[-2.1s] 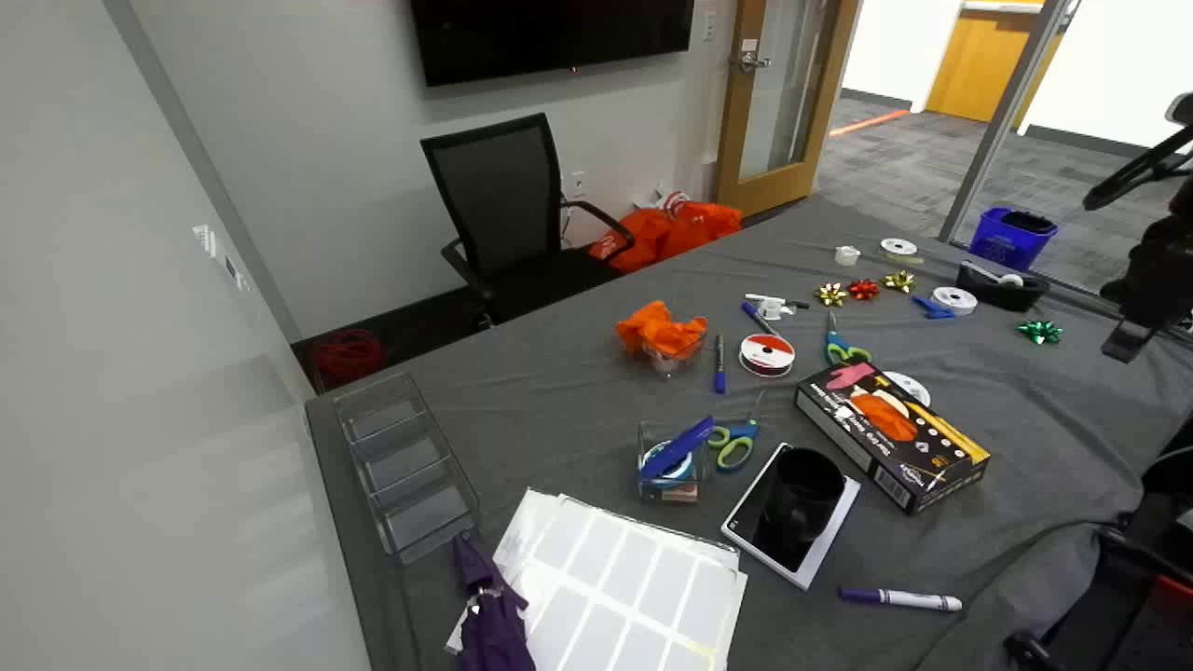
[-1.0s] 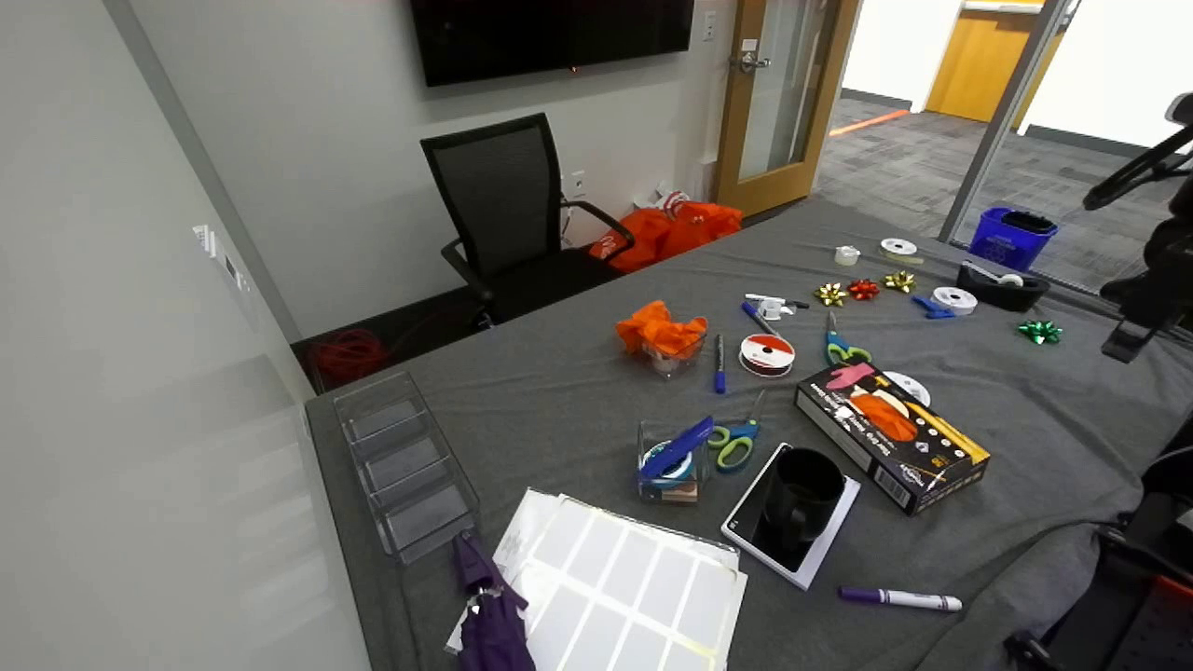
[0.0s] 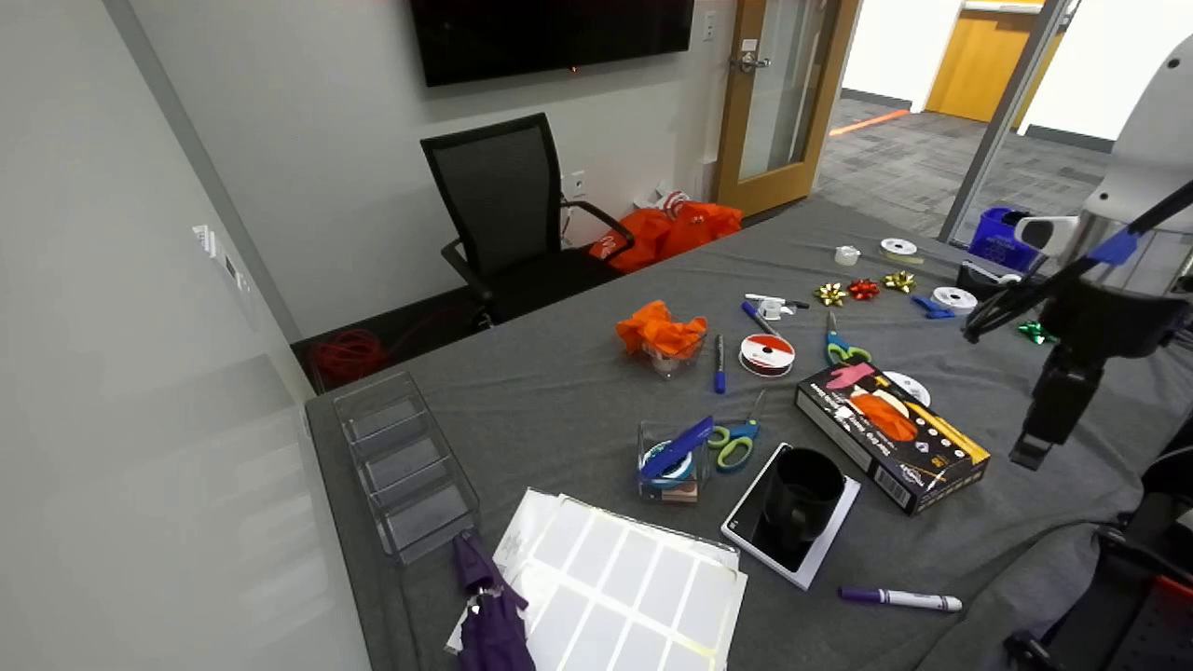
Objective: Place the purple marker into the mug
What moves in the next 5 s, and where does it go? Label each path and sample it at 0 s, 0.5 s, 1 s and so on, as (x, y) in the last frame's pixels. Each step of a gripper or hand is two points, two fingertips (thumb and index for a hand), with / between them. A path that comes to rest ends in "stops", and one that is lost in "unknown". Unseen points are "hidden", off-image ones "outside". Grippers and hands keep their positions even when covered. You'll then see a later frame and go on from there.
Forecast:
human hand: outside outside outside outside (1184, 267)/(1177, 281) (1173, 269)/(1164, 284) (1160, 280)/(1153, 297) (1151, 283)/(1144, 299) (1139, 288)/(1136, 303) (1129, 291)/(1131, 306) (1127, 292)/(1130, 308)
gripper: (1036, 413)/(1023, 455) (967, 418)/(965, 470) (955, 418)/(954, 472) (881, 432)/(889, 490) (874, 478)/(894, 538) (905, 511)/(921, 573) (917, 541)/(928, 607) (929, 563)/(934, 618) stops

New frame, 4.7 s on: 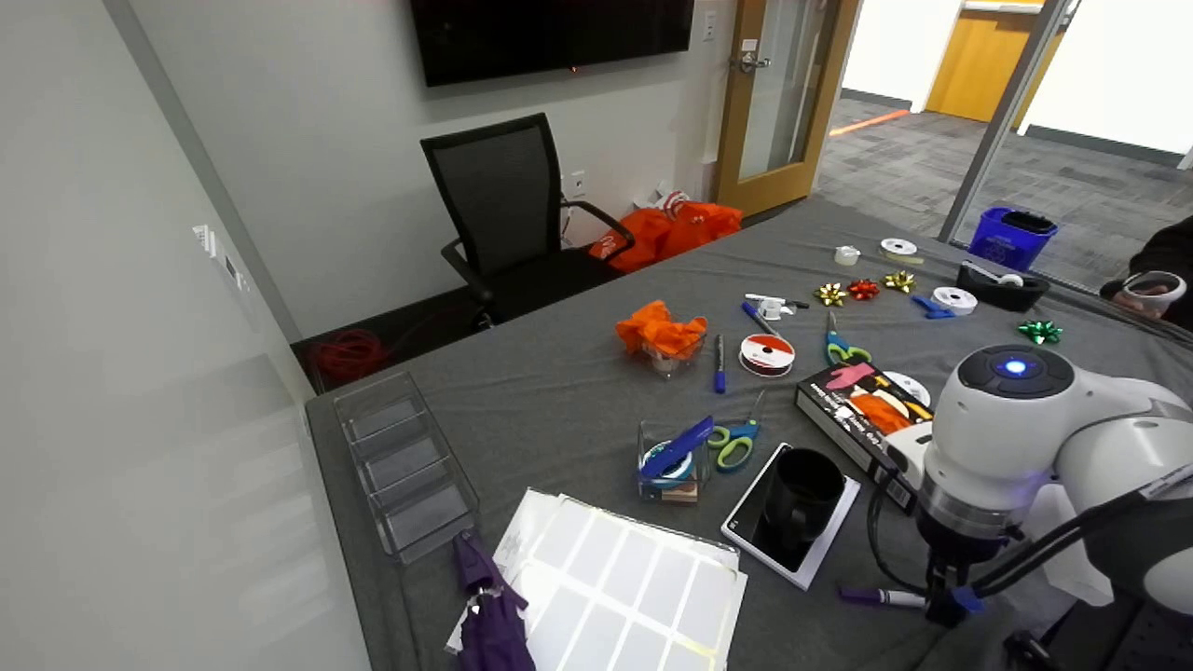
purple and white marker: (900, 598) (900, 598) (899, 590) (897, 584) (884, 582) (871, 579) (873, 533) (883, 481) (909, 446) (930, 442) (945, 477)
human hand: (1128, 291)/(1130, 308) (1126, 293)/(1130, 308) (1142, 275)/(1147, 291) (1162, 249)/(1169, 268) outside outside outside outside outside outside outside
gripper: (933, 560)/(931, 616) (922, 562)/(920, 618) (915, 584)/(914, 606) (912, 589)/(911, 601) (899, 590)/(899, 602) (891, 583)/(893, 596) (887, 571)/(892, 586) (899, 473)/(905, 485) (924, 403)/(928, 412) (947, 450)/(949, 460) (963, 488)/(963, 499)

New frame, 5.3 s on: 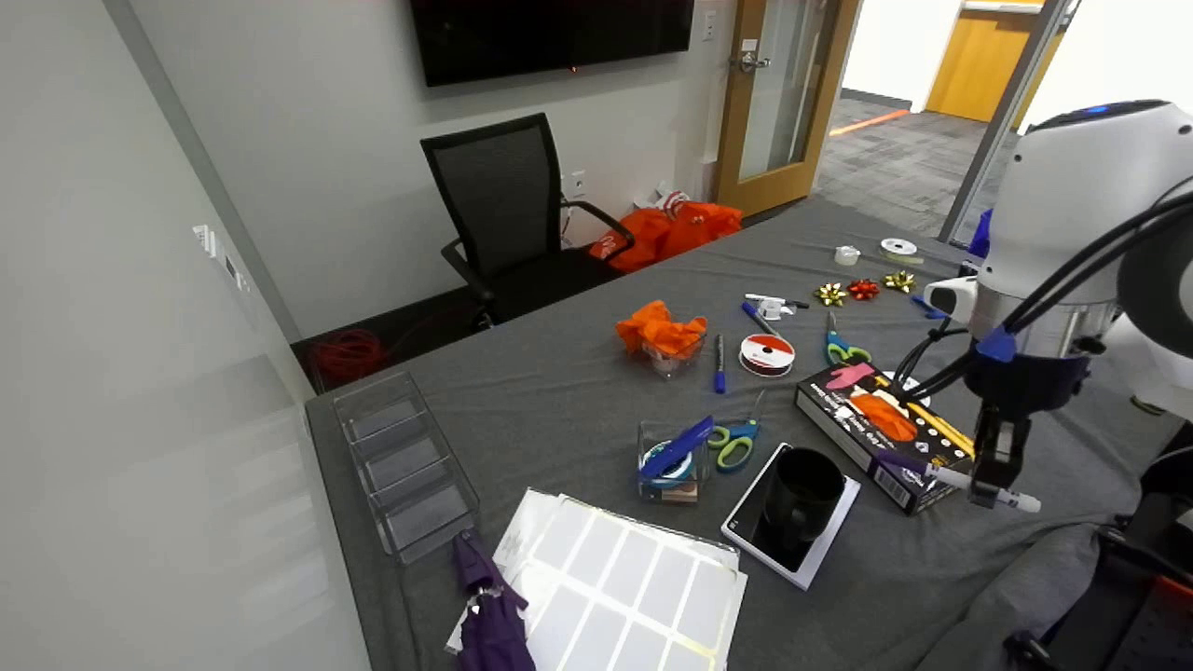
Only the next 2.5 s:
purple and white marker: (956, 479) (926, 482) (897, 484) (874, 483) (852, 478) (829, 485)
gripper: (978, 486)/(977, 496) (951, 477)/(947, 485) (921, 494)/(914, 500) (899, 500)/(890, 505) (870, 485)/(860, 488) (861, 493)/(833, 499)

